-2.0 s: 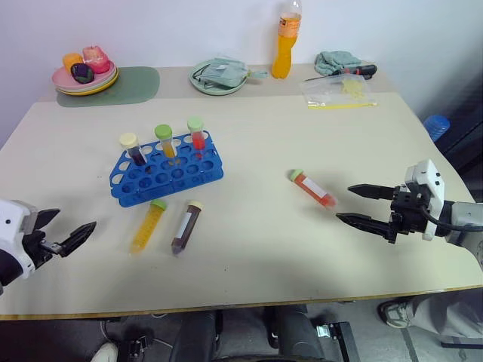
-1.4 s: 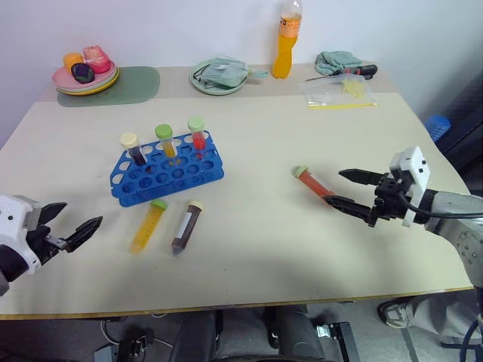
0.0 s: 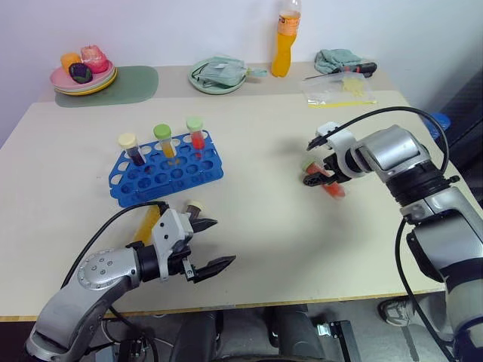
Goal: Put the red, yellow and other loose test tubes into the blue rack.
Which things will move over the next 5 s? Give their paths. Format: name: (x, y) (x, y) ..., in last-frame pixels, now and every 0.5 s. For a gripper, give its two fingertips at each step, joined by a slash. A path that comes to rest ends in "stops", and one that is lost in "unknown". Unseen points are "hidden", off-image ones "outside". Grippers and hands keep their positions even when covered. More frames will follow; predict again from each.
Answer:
red test tube with pale green cap: (325, 179) (296, 165) (223, 132) (208, 135) (197, 136) (194, 140) (198, 140) (196, 141) (198, 143) (200, 148) (202, 154)
left gripper: (218, 221)/(236, 256) (197, 211)/(218, 242) (143, 187)/(173, 204) (130, 180)/(164, 195) (134, 180)/(167, 195) (135, 181)/(168, 197) (134, 185)/(166, 200) (133, 185)/(166, 199) (134, 176)/(167, 193) (131, 179)/(165, 197) (128, 183)/(162, 202)
right gripper: (303, 181)/(326, 160) (283, 162)/(299, 151) (210, 125)/(228, 118) (197, 129)/(212, 124) (186, 132)/(202, 126) (183, 137)/(199, 131) (187, 136)/(203, 131) (186, 137)/(201, 132) (189, 139)/(205, 134) (211, 168)/(222, 151) (238, 203)/(245, 171)

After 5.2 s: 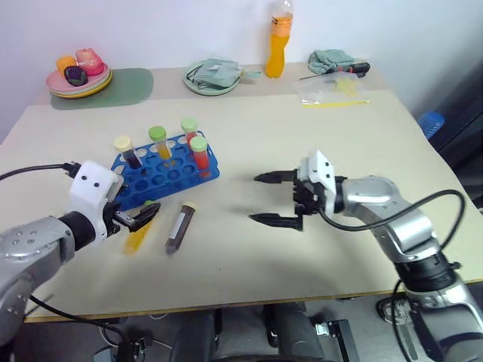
yellow test tube with green cap: (143, 227) (143, 227) (143, 227) (137, 228) (133, 186) (151, 133) (171, 148) (176, 150) (175, 152) (178, 158) (176, 163)
left gripper: (127, 185)/(161, 204) (128, 190)/(153, 213) (137, 198)/(158, 223) (134, 207)/(152, 223) (126, 174)/(143, 179) (140, 123)/(159, 124) (161, 139)/(178, 141) (167, 141)/(183, 143) (166, 143)/(183, 144) (166, 146)/(190, 149) (145, 157)/(181, 170)
right gripper: (248, 216)/(254, 179) (251, 228)/(253, 188) (248, 230)/(250, 189) (245, 233)/(248, 192) (238, 221)/(244, 182) (231, 200)/(246, 169) (233, 198)/(253, 172) stops

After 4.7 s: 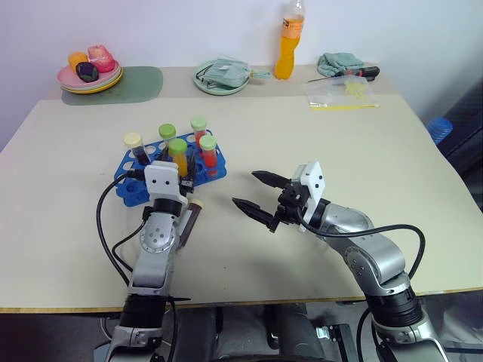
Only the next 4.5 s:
dark brown test tube with cream cap: (187, 225) (184, 226) (184, 226) (186, 225) (164, 199) (114, 154) (129, 156) (144, 158) (149, 165) (146, 173)
left gripper: (165, 147)/(194, 151) (132, 164)/(173, 183) (173, 213)/(205, 231) (180, 219)/(195, 225) (157, 194)/(174, 201) (103, 151)/(123, 152) (119, 153)/(138, 154) (135, 156)/(153, 157) (125, 169)/(149, 174) (84, 197)/(124, 208)
right gripper: (232, 198)/(251, 173) (236, 199)/(255, 171) (251, 233)/(255, 194) (251, 245)/(254, 204) (249, 250)/(252, 207) (231, 220)/(241, 184) (231, 220)/(242, 184) (230, 219)/(243, 185) (246, 215)/(258, 182) (285, 204)/(299, 175)

